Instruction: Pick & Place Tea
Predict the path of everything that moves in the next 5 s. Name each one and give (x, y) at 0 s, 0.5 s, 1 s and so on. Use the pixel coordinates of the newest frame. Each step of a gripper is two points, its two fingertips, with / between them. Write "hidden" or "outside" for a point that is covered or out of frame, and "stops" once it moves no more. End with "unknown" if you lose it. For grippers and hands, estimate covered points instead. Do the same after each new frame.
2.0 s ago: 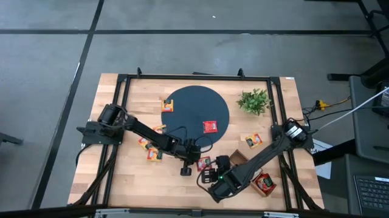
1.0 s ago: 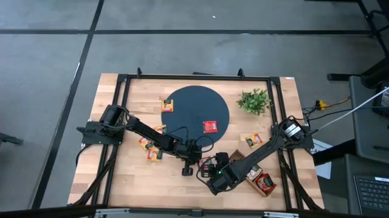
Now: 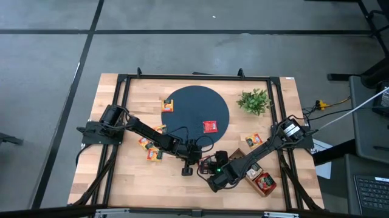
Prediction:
red tea packet: (204, 164) (202, 165) (206, 173) (249, 189) (260, 181) (258, 179) (258, 180) (258, 181) hidden (262, 183) (261, 181)
robot's left gripper: (196, 163)/(196, 163) (193, 160)/(193, 161) (190, 146)/(190, 146) (189, 145)/(189, 145) (189, 144)/(189, 144) (189, 144)/(189, 144) (189, 144)/(189, 144) (189, 144)/(189, 144) (189, 144)/(189, 144) (182, 139)/(182, 139) (175, 124)/(175, 125)
robot's right gripper: (209, 166)/(210, 166) (208, 167)/(208, 167) (209, 174)/(209, 174) (248, 195)/(248, 195) (266, 196)/(266, 196) (269, 182)/(269, 182) (268, 180)/(268, 180) (268, 181)/(271, 181) (259, 182)/(263, 181) (245, 167)/(245, 167) (236, 156)/(237, 156)

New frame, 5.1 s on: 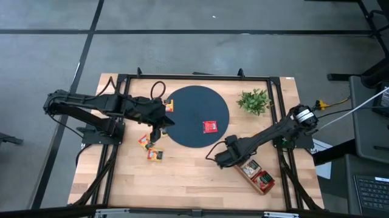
red tea packet: (261, 181) (243, 169) (236, 165) stops
wooden tea organizer box: (250, 171) (231, 163) (223, 160) stops
robot's left gripper: (174, 124)/(174, 124) (173, 124)/(173, 124) (175, 124)/(175, 124) (194, 122)/(194, 122) (205, 117)/(205, 117) (205, 120)/(205, 120) (203, 123)/(203, 123) (203, 127)/(203, 127) (201, 128)/(201, 128) stops
robot's right gripper: (235, 156)/(235, 156) (207, 151)/(207, 151) (209, 140)/(210, 140) (226, 121)/(226, 121) (222, 119)/(222, 119) (220, 118)/(220, 118) (216, 120)/(216, 120) (216, 119)/(216, 119) (215, 122)/(216, 121) (213, 128)/(216, 126) (212, 127)/(214, 126)

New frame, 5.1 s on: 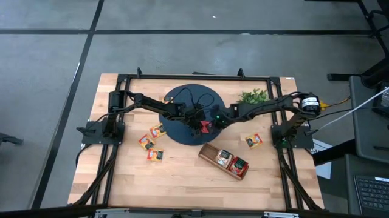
red tea packet: (207, 127) (207, 128) (207, 128) (206, 129) (205, 129) (201, 111) (199, 92) (197, 85) (196, 81) stops
robot's left gripper: (200, 129)/(200, 129) (200, 129)/(200, 130) (201, 130)/(201, 130) (200, 130)/(200, 131) (195, 127)/(195, 128) (188, 106)/(188, 106) (182, 83)/(183, 81) (188, 85)/(190, 80) (190, 80)/(191, 74) (191, 81)/(192, 76) (191, 79)/(192, 79)
robot's right gripper: (211, 127)/(214, 126) (210, 130)/(215, 128) (207, 131)/(211, 129) (209, 131)/(211, 130) (209, 131)/(209, 131) (207, 115)/(207, 115) (203, 92)/(203, 92) (204, 83)/(204, 83) (202, 82)/(202, 82) stops

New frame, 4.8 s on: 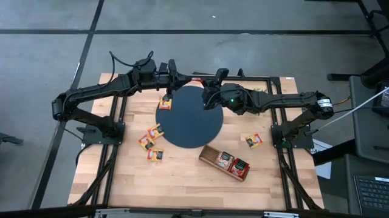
red tea packet: (196, 79) (195, 82) (194, 95) (195, 103) (196, 106) (197, 110) (197, 111) (201, 116) (205, 122) (210, 128) (230, 145)
robot's left gripper: (191, 79)/(192, 78) (192, 80)/(192, 80) (190, 93)/(190, 93) (189, 106)/(189, 106) (190, 110)/(190, 111) (191, 110)/(191, 110) (191, 109)/(191, 109) (191, 109)/(191, 109) (191, 109)/(191, 110) (189, 110)/(189, 115) (187, 114)/(187, 119)
robot's right gripper: (201, 80)/(201, 80) (199, 84)/(200, 81) (201, 98)/(205, 91) (199, 109)/(203, 102) (198, 108)/(201, 101) (198, 108)/(200, 104) (198, 107)/(199, 103) (198, 106)/(198, 105) (199, 108)/(199, 108) (211, 124)/(211, 124) (232, 140)/(232, 140)

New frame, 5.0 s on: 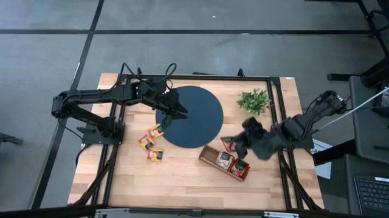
red tea packet: (230, 144) (237, 165) stops
robot's left gripper: (188, 113)/(187, 118) (186, 122)/(185, 127) stops
robot's right gripper: (231, 138)/(231, 138) (242, 157)/(242, 157) (241, 162)/(241, 162) (242, 159)/(242, 159) (241, 160)/(242, 160) (240, 161)/(244, 160) (243, 154)/(248, 153) (261, 148)/(261, 148) (255, 143)/(255, 143) (251, 145)/(251, 145) (224, 136)/(224, 136)

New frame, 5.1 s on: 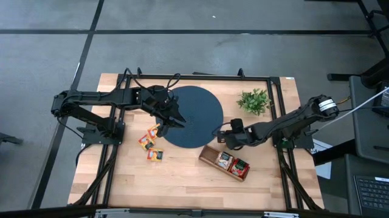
red tea packet: (238, 168) (238, 168) (236, 171) (233, 174) stops
wooden tea organizer box: (224, 163) (224, 163) (222, 167) (219, 171) stops
robot's left gripper: (185, 123)/(184, 127) (186, 120)/(185, 125) (186, 120)/(185, 125) (186, 120)/(185, 125) (201, 126)/(201, 127) (213, 134)/(213, 134) (211, 135)/(211, 135) (210, 134)/(211, 134) (205, 134)/(209, 136) (206, 136)/(210, 137) (207, 138)/(211, 138)
robot's right gripper: (223, 135)/(223, 135) (228, 137)/(228, 137) (228, 154)/(228, 154) (215, 161)/(215, 161) (235, 143)/(235, 143) (239, 143)/(240, 143) (231, 140)/(231, 140) (229, 140)/(229, 140) (224, 139)/(224, 139) stops

